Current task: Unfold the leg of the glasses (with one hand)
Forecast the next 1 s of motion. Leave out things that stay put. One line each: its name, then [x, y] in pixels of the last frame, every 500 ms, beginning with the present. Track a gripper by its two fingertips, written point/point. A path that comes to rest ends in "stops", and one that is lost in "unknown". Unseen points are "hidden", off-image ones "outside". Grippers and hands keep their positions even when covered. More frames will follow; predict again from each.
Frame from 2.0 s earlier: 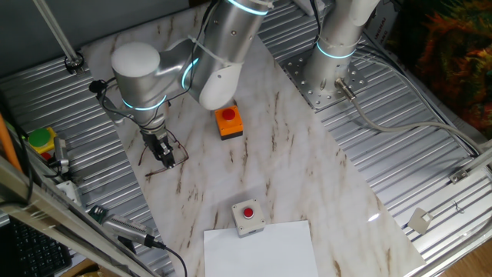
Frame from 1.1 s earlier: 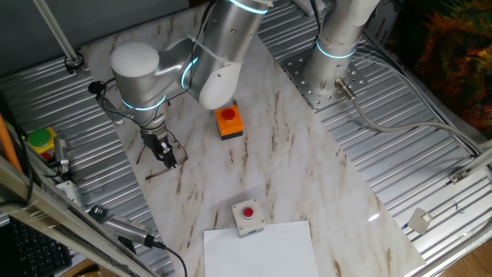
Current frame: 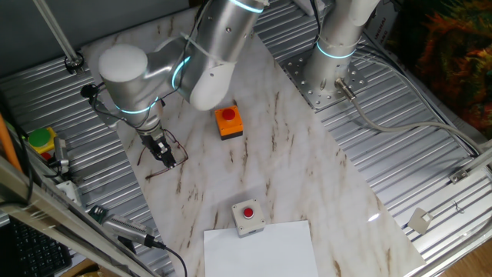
gripper: [170, 168]/[151, 147] [170, 157]/[155, 141] [176, 145]/[163, 130]

